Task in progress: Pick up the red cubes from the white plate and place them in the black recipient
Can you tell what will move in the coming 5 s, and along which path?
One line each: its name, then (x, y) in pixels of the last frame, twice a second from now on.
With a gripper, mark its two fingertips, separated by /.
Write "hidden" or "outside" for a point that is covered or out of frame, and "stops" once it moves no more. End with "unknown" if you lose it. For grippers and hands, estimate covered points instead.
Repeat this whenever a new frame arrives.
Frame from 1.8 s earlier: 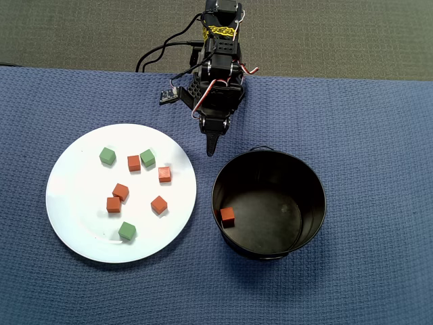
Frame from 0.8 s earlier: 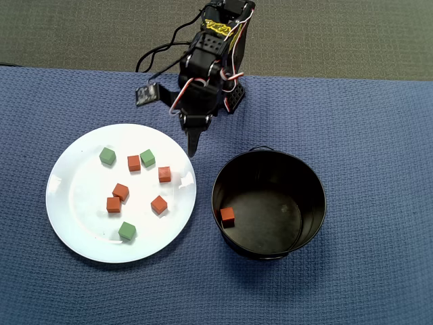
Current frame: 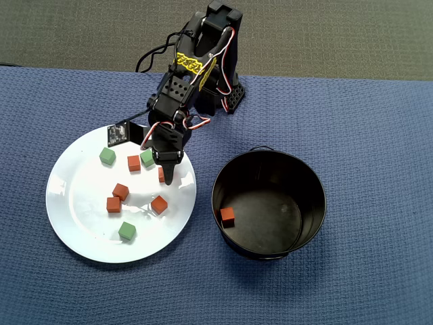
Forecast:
red cube: (164, 174) (163, 174) (162, 174) (192, 180) (246, 192) (289, 200) stops
gripper: (167, 163)/(168, 177) (163, 171)/(164, 183) (163, 171)/(163, 173) (157, 160)/(157, 162) (230, 183)/(231, 185) (204, 177)/(210, 200) (146, 178)/(141, 197) (154, 185)/(158, 201) (156, 196)/(170, 209) (157, 199)/(170, 211) (156, 201)/(158, 202)

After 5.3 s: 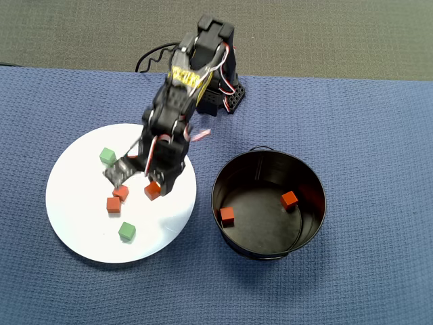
red cube: (153, 191) (216, 177) (261, 184) (271, 197) (281, 210) (286, 215) stops
red cube: (134, 163) (134, 163) (134, 163) (134, 163) (134, 163) (134, 163) (134, 163) (134, 163) (135, 163) (136, 163) (154, 170)
gripper: (155, 188)/(156, 190) (210, 174)/(212, 175) (266, 177)/(291, 187) (168, 167)/(172, 189) (137, 157)/(130, 179) (133, 159)/(134, 182) (127, 152)/(131, 173) (127, 158)/(129, 179) (131, 161)/(133, 176) (132, 162)/(132, 164) (135, 168)/(134, 170)

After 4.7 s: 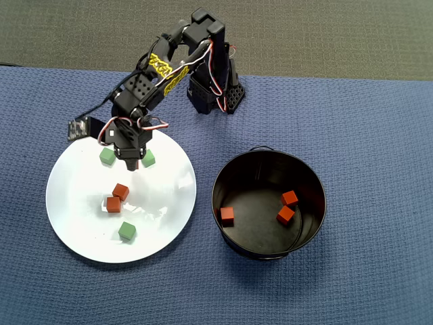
red cube: (286, 215) (286, 215) (293, 219) stops
red cube: (133, 163) (168, 174) (256, 197) (269, 202) stops
red cube: (120, 192) (120, 192) (120, 192) (120, 192) (120, 192) (120, 192) (120, 192) (120, 192) (120, 192) (113, 192) (110, 189)
gripper: (132, 161)/(132, 162) (164, 174)/(164, 176) (251, 177)/(268, 193) (156, 176)/(155, 200) (133, 170)/(143, 186) (131, 170)/(152, 181) (116, 178)/(136, 188) (109, 184)/(127, 193) (107, 188)/(121, 195) (108, 188)/(114, 191) (100, 193)/(102, 194)

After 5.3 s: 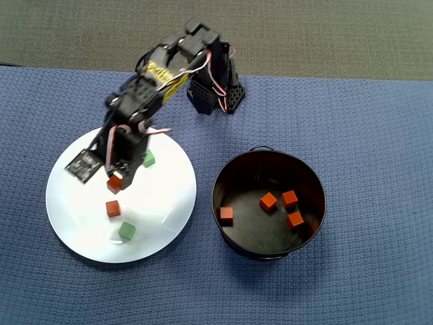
red cube: (116, 184) (192, 186) (238, 201) (259, 220) stops
gripper: (111, 183)/(112, 185) (175, 192)/(177, 193) (245, 179)/(264, 192) (145, 184)/(141, 204) (111, 180)/(103, 196) (108, 194)/(101, 210) (117, 205)/(113, 222) (123, 207)/(122, 223) (120, 205)/(120, 212) (115, 204)/(114, 212) (112, 203)/(112, 207)

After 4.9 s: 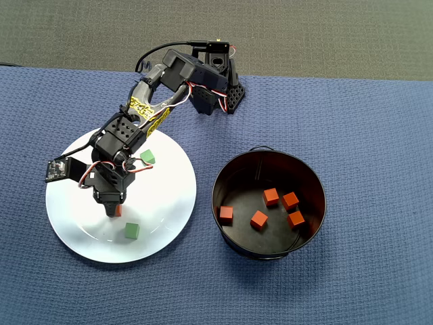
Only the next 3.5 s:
red cube: (115, 209) (115, 207) (166, 187) (209, 180) (240, 195) (271, 209) stops
gripper: (112, 203)/(112, 209) (113, 203)/(112, 205) (127, 182)/(127, 184) (224, 171)/(224, 172) (253, 172)/(262, 182) (156, 153)/(156, 153) (170, 153)/(170, 153) (201, 152)/(201, 152)

